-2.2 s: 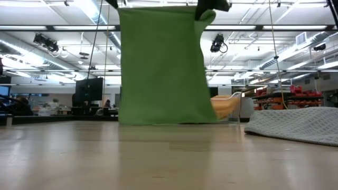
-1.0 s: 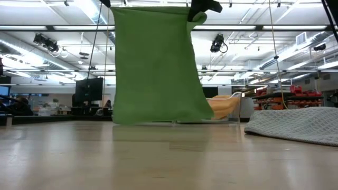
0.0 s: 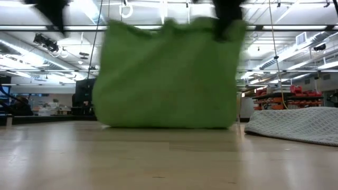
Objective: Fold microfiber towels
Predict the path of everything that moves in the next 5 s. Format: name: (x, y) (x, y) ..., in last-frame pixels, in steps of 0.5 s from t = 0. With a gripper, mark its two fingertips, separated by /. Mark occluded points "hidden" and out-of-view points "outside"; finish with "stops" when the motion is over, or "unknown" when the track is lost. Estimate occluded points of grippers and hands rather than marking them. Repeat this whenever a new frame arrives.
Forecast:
green microfiber towel: (169, 76) (182, 89) (195, 102) (200, 106) stops
robot's left gripper: (68, 38)/(68, 38) (50, 58)/(50, 58) (99, 81)/(102, 80) (123, 93)/(129, 89) (137, 113)/(147, 105) (141, 121)/(153, 113) (142, 121)/(154, 113) (142, 132)/(154, 124) (145, 129)/(153, 124) (155, 122)/(158, 120) (154, 122)/(159, 118)
robot's right gripper: (219, 41)/(219, 41) (227, 82)/(227, 82) (219, 81)/(219, 81) (219, 75)/(219, 75) (215, 73)/(215, 73) (214, 73)/(214, 73) (212, 71)/(212, 71) stops

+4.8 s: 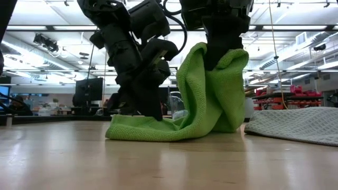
robot's left gripper: (155, 121)/(158, 119) (153, 124)/(161, 116) (155, 116)/(166, 104) (149, 116)/(156, 108) (150, 116)/(157, 110) (150, 120)/(157, 114) (151, 124)/(157, 118) (158, 110)/(158, 110) (149, 84)/(150, 84) (150, 85)/(152, 83) (148, 88)/(153, 81)
robot's right gripper: (209, 70)/(209, 70) (209, 70)/(209, 70) (210, 71)/(210, 71) (211, 71)/(211, 71) (211, 71)/(211, 71) (211, 71)/(211, 71) (210, 71)/(210, 71) (212, 73)/(212, 73) (225, 78)/(225, 78) (223, 77)/(224, 77) (221, 77)/(221, 77)

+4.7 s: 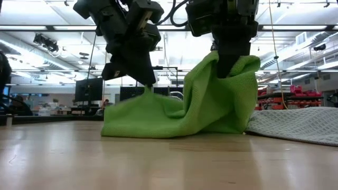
green microfiber towel: (194, 105) (195, 105) (195, 106) (195, 106) (195, 106) (194, 106) (193, 107) (192, 107) (191, 105) (190, 102) (187, 95)
robot's left gripper: (150, 86)/(152, 82) (141, 97)/(148, 89) (142, 104)/(150, 95) (150, 98)/(157, 88) (146, 97)/(154, 86) (147, 101)/(154, 92) (147, 100)/(153, 91) (149, 101)/(153, 96) (154, 97)/(155, 97) (144, 71)/(144, 71) (129, 56)/(129, 56)
robot's right gripper: (223, 77)/(223, 77) (221, 77)/(221, 77) (219, 78)/(219, 78) (217, 79)/(217, 79) (217, 78)/(217, 78) (215, 78)/(215, 78) (213, 79)/(213, 79) (212, 79)/(212, 79) (211, 79)/(211, 79) (222, 67)/(222, 67) (223, 63)/(223, 63)

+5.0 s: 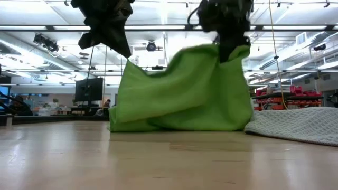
green microfiber towel: (187, 95) (183, 99) (179, 103) (182, 112) (176, 120) stops
robot's left gripper: (129, 56)/(129, 56) (117, 65)/(117, 65) (117, 69)/(117, 69) (107, 80)/(108, 79) (96, 83)/(101, 82) (101, 77)/(109, 73) (112, 109)/(121, 102) (104, 117)/(116, 110) (108, 123)/(120, 116) (119, 125)/(130, 117) (125, 121)/(134, 115)
robot's right gripper: (223, 63)/(223, 63) (218, 84)/(218, 84) (214, 85)/(214, 85) (214, 103)/(215, 103) (213, 96)/(216, 96) (230, 63)/(230, 69) (274, 25)/(271, 39) (290, 36)/(286, 50) (285, 32)/(281, 47) (268, 57)/(269, 67) (259, 89)/(265, 98)

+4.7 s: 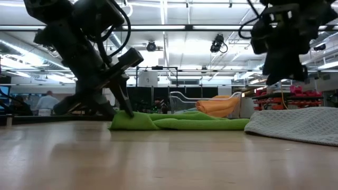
green microfiber towel: (175, 121) (175, 121) (175, 121) (176, 121) (176, 121) (174, 119) (167, 106) (165, 82) (168, 69) (174, 68) (170, 73)
robot's left gripper: (122, 123)/(132, 116) (126, 120)/(135, 114) (126, 120)/(134, 114) (126, 120)/(134, 114) (127, 120)/(135, 114) (132, 115)/(133, 115) (131, 81)/(131, 81) (133, 30)/(133, 30) (126, 21)/(126, 21) (134, 2)/(135, 2) (111, 21)/(111, 21)
robot's right gripper: (264, 75)/(268, 85) (255, 98)/(262, 107) (249, 116)/(256, 124) (241, 115)/(248, 123) (239, 115)/(245, 121) (238, 117)/(239, 117) (228, 94)/(228, 94) (224, 54)/(224, 54) (237, 42)/(237, 42) (250, 29)/(250, 29) (252, 25)/(252, 25)

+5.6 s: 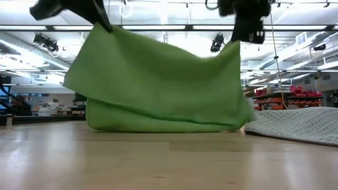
green microfiber towel: (157, 88) (168, 57) (144, 88) (132, 111) (138, 117) (142, 119) (142, 121) stops
robot's left gripper: (110, 34)/(110, 34) outside (77, 34)/(77, 34) (98, 69)/(99, 69) (97, 94)/(97, 94) (97, 105)/(98, 105) (97, 105)/(102, 106) (96, 103)/(107, 106) (99, 104)/(111, 106) (101, 99)/(113, 100) (103, 94)/(114, 94)
robot's right gripper: (234, 42)/(234, 42) outside (233, 64)/(233, 64) (214, 98)/(214, 98) (211, 98)/(211, 98) (210, 99)/(210, 99) (208, 98)/(212, 101) (219, 91)/(221, 95) (217, 106)/(218, 110) (214, 111)/(215, 114) (217, 125)/(217, 127)

